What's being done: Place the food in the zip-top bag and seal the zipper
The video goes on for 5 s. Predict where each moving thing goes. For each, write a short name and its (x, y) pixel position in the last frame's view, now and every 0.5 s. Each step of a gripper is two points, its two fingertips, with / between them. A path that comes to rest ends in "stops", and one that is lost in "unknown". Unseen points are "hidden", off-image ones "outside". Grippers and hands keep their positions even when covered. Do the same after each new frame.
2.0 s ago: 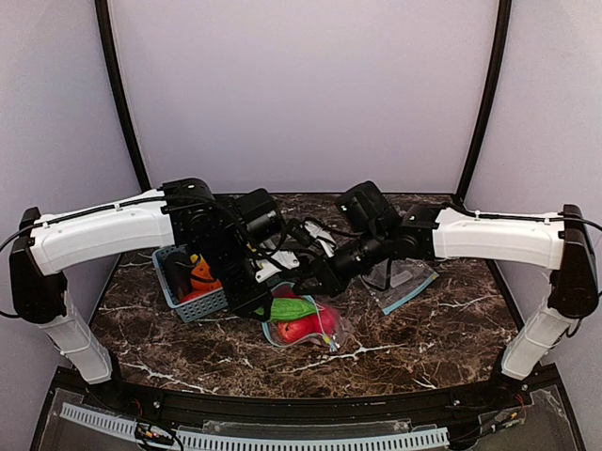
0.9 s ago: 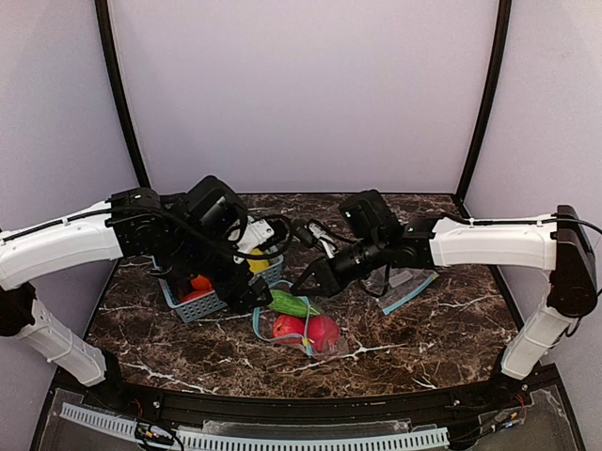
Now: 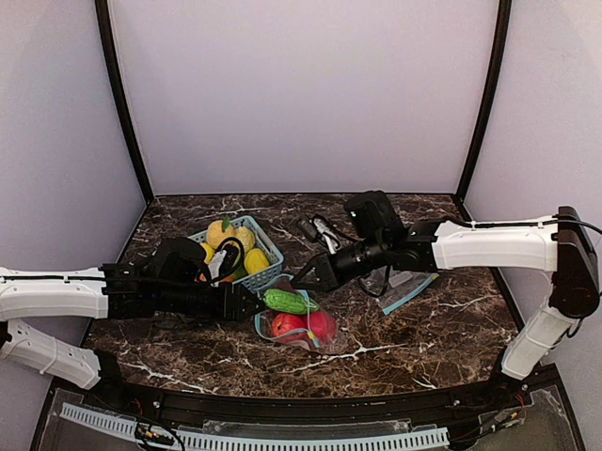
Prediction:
clear zip-top bag with blue zipper: (297, 318) (297, 313) (297, 316) (298, 317) (301, 317) (298, 313) (295, 311) (296, 312) (295, 311) (301, 300) (305, 300)
green cucumber: (290, 302) (292, 298) (291, 296) (293, 297) (309, 301) (305, 300) (298, 299) (298, 299) (298, 297) (303, 285) (303, 287)
red apple: (288, 326) (289, 322) (289, 321) (289, 321) (293, 321) (290, 320) (287, 319) (287, 319) (288, 318) (292, 305) (297, 311)
dark red round fruit: hidden (279, 310) (279, 309) (280, 309) (287, 308) (283, 307) (278, 306) (278, 306) (279, 304) (284, 290) (286, 295)
robot's left gripper: (248, 309)/(264, 307) (262, 310)/(263, 310) (264, 308)/(264, 308) (263, 307)/(264, 307) (260, 305)/(260, 304) (259, 299)/(259, 299) (260, 297)/(261, 297) (260, 297)/(261, 297) (261, 293)/(262, 293) (259, 276)/(275, 276) (206, 257)/(230, 252)
robot's right gripper: (293, 284)/(293, 284) (296, 279)/(297, 278) (275, 275)/(295, 264) (266, 286)/(292, 272) (281, 284)/(311, 270) (277, 281)/(308, 267) (287, 269)/(307, 260) (288, 283)/(295, 279) (291, 286)/(291, 286) (304, 273)/(305, 273) (306, 271)/(306, 271)

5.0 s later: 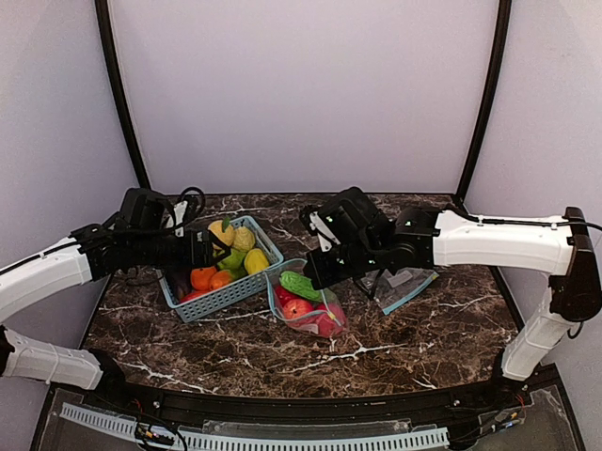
green cucumber: (303, 287) (303, 287) (303, 287) (303, 287) (303, 286) (302, 284) (301, 289) (300, 291) (298, 294) (293, 299) (293, 302)
orange-green mango: (229, 276) (229, 276) (229, 276) (226, 274) (221, 270) (226, 267) (268, 287) (277, 295) (282, 310) (300, 321) (298, 323)
red apple: (297, 311) (297, 311) (297, 311) (297, 311) (297, 310) (296, 309) (291, 314) (291, 318) (290, 321) hidden hidden
dark red round fruit: (286, 295) (286, 295) (286, 295) (286, 295) (286, 294) (286, 293) (285, 298) hidden hidden (278, 304) (279, 305)
robot's left gripper: (206, 257)/(230, 252) (203, 288)/(224, 282) (211, 285)/(228, 277) (217, 287)/(233, 278) (208, 273)/(221, 268) (203, 270)/(212, 270) (252, 287)/(260, 293) (260, 293)/(271, 299) (259, 286)/(279, 298) (227, 269)/(250, 275) (240, 289)/(263, 287)
robot's right gripper: (306, 271)/(306, 271) (306, 271)/(306, 271) (306, 271)/(306, 271) (306, 271)/(306, 270) (306, 271)/(307, 271) (305, 265)/(305, 265) (300, 270)/(300, 269) (295, 276)/(295, 276) stops

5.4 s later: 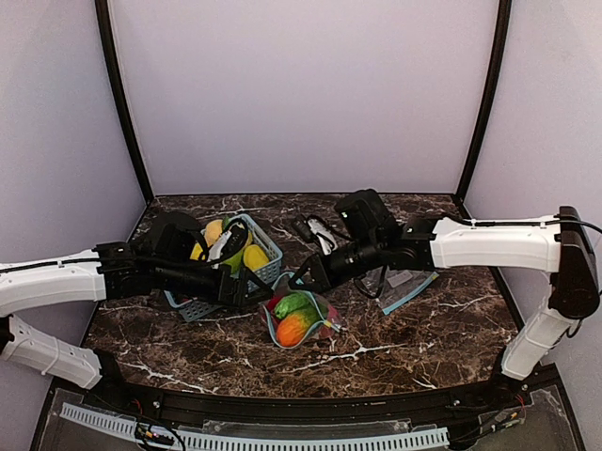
clear zip-top bag with blue zipper: (300, 312) (301, 312) (300, 310) (300, 311) (299, 311) (299, 311) (299, 310) (292, 299) (279, 287) stops
green cucumber: (293, 304) (295, 304) (295, 304) (296, 305) (296, 305) (296, 306) (297, 304) (294, 291) (279, 280) (274, 277) (273, 279)
orange-green mango: (297, 325) (298, 324) (297, 322) (295, 326) (294, 328) (294, 328) (298, 325) (298, 308) (294, 287) stops
dark red round fruit: (279, 305) (280, 305) (281, 303) (281, 303) (281, 303) (281, 304) (280, 303) (269, 291) (257, 295) stops
robot's left gripper: (248, 294)/(272, 294) (258, 291)/(277, 297) (260, 301)/(269, 305) (265, 304)/(265, 304) (265, 305)/(266, 305) (265, 305)/(266, 305) (265, 305)/(266, 306) (265, 308)/(266, 308) (254, 287)/(255, 287) (247, 280)/(248, 279) (247, 283)/(247, 283)
robot's right gripper: (291, 284)/(291, 284) (292, 284)/(292, 284) (292, 285)/(292, 285) (287, 295)/(312, 275) (282, 321)/(309, 285) (279, 327)/(305, 289) (283, 330)/(310, 293) (295, 306)/(328, 279) (290, 294)/(322, 265) (330, 297)/(347, 279) (330, 290)/(339, 278)

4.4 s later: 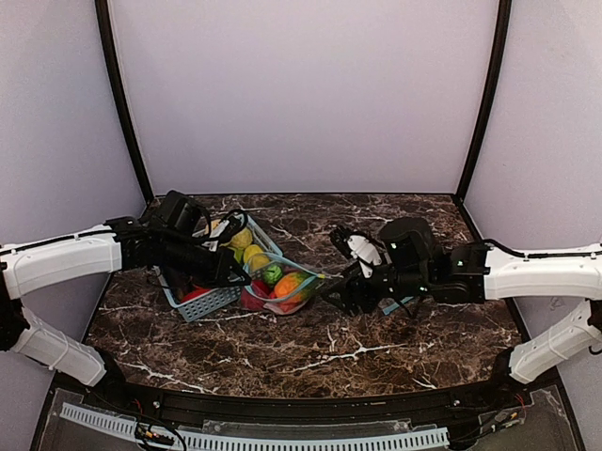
clear zip-top bag with blue zipper: (278, 286) (278, 287) (278, 288) (278, 288) (281, 299) (284, 308) stops
green cucumber: (274, 276) (273, 278) (273, 280) (274, 282) (282, 299) (288, 310) stops
orange-green mango: (293, 286) (293, 290) (293, 292) (289, 293) (292, 300) (295, 307) (297, 309) stops
red apple: (278, 301) (277, 303) (277, 304) (277, 305) (279, 318) (280, 326) stops
dark red round fruit: (255, 295) (255, 296) (255, 297) (253, 297) (259, 306) (262, 312) stops
robot's left gripper: (248, 281)/(249, 281) (247, 282)/(247, 282) (248, 283)/(248, 283) (246, 283)/(247, 282) (222, 275)/(229, 275) (220, 254)/(231, 274) (309, 273)/(310, 293) (315, 284)/(316, 299) (315, 292)/(316, 305) (316, 297)/(316, 306) (316, 301)/(316, 304)
robot's right gripper: (323, 295)/(343, 274) (331, 287)/(342, 274) (325, 292)/(331, 282) (321, 284)/(322, 284) (323, 292)/(323, 292) (319, 312)/(319, 311) stops

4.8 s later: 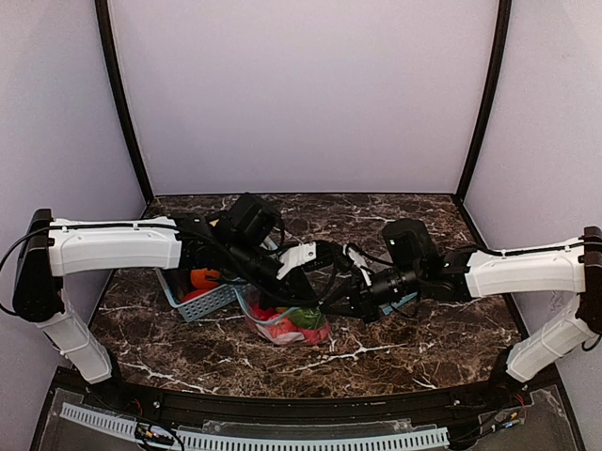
clear zip-top bag with blue zipper: (284, 312) (285, 312) (285, 313) (287, 316) (289, 318) (288, 322) (283, 325) (283, 325) (286, 325) (293, 325) (301, 324)
orange-green mango: (298, 312) (301, 310) (302, 309) (304, 310) (305, 311) (305, 313) (301, 316) (301, 317) (304, 316) (312, 315) (320, 314)
red apple: (281, 329) (283, 327) (284, 326) (285, 328) (287, 329) (286, 332) (281, 334) (281, 334) (284, 333) (292, 333) (301, 333)
pinkish-red round fruit: (313, 330) (315, 328) (315, 326) (316, 329) (318, 332) (316, 335) (311, 336) (311, 336) (314, 337) (321, 338) (329, 339)
dark red round fruit: (263, 313) (263, 316) (262, 319) (262, 322) (262, 326) (260, 329) (255, 331) (255, 331) (258, 331) (265, 332) (273, 333)
robot's left gripper: (316, 301)/(316, 304) (316, 298)/(316, 301) (313, 293)/(313, 296) (304, 288)/(304, 291) (290, 288)/(291, 291) (283, 297)/(283, 300) stops
robot's right gripper: (321, 310)/(321, 309) (325, 304)/(325, 304) (331, 299)/(331, 298) (338, 293)/(338, 293) (340, 292)/(340, 292) (333, 305)/(337, 293) (307, 305)/(311, 291) (295, 305)/(297, 298) (294, 301)/(294, 301) (298, 300)/(298, 300) (312, 298)/(312, 297)

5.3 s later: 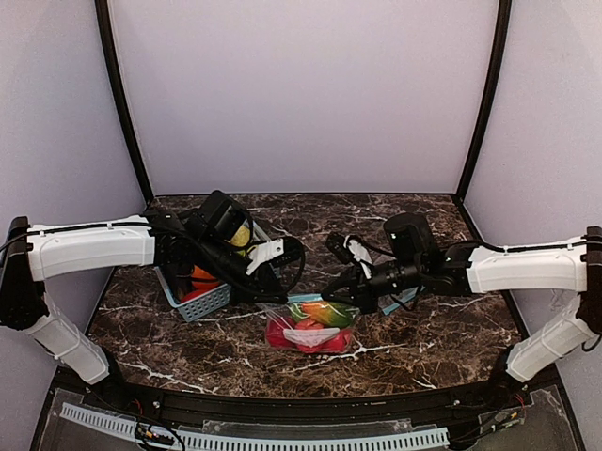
clear zip-top bag with blue zipper: (309, 323) (322, 320) (330, 321) (337, 321) (336, 319) (335, 323) (328, 322) (336, 320) (340, 319) stops
green cucumber: (305, 318) (318, 315) (324, 316) (329, 316) (329, 313) (329, 320) (322, 337) (328, 336) stops
orange-green mango: (327, 313) (341, 310) (350, 311) (356, 311) (357, 309) (355, 313) (350, 315) (356, 318) stops
red apple: (309, 332) (323, 329) (330, 330) (337, 331) (335, 328) (331, 333) (321, 324) (335, 317) (342, 314) stops
pinkish-red round fruit: (337, 338) (350, 335) (357, 335) (364, 336) (363, 335) (359, 343) (340, 348) (346, 346) stops
dark red round fruit: (279, 333) (293, 329) (301, 330) (307, 331) (305, 328) (305, 329) (295, 323) (305, 317) (310, 314) stops
robot's left gripper: (284, 297)/(284, 300) (286, 296)/(287, 298) (287, 296)/(287, 299) (286, 294)/(286, 297) (283, 289)/(284, 291) (278, 281)/(280, 303) (248, 230)/(259, 253) (227, 217)/(247, 230) (190, 224)/(217, 223) (125, 234)/(154, 223) (109, 256)/(141, 248)
robot's right gripper: (325, 294)/(325, 294) (339, 291)/(339, 291) (346, 292)/(346, 292) (352, 291)/(353, 291) (354, 289)/(354, 289) (349, 295)/(350, 295) (348, 291)/(349, 291) (343, 286)/(363, 278) (366, 254)/(393, 252) (431, 242)/(460, 249) (457, 243)/(489, 246)

